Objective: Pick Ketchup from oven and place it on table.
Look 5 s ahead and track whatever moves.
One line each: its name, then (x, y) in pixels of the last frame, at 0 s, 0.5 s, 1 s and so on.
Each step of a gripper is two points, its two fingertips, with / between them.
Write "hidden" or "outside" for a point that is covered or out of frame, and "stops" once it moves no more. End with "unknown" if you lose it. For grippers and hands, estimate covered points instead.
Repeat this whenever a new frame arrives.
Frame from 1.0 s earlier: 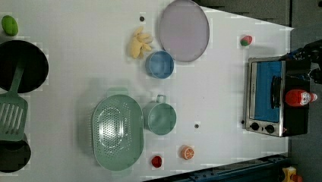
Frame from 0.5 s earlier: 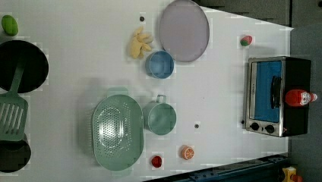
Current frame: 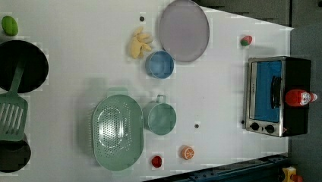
gripper: outside outside (311, 80)/(310, 102) (305, 85)/(307, 99) (297, 83)/(301, 94) (286, 75)/(291, 88) (272, 68)/(279, 83) (232, 80)/(240, 92) (208, 88)/(216, 98) (211, 76)/(222, 90) (251, 53)/(264, 73)

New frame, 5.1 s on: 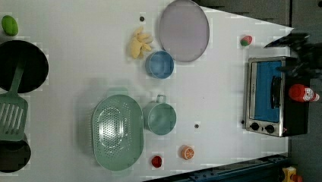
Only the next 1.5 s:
gripper: (264, 47)/(276, 69) (294, 55)/(305, 81) (292, 57)/(302, 83) (291, 62)/(304, 87)

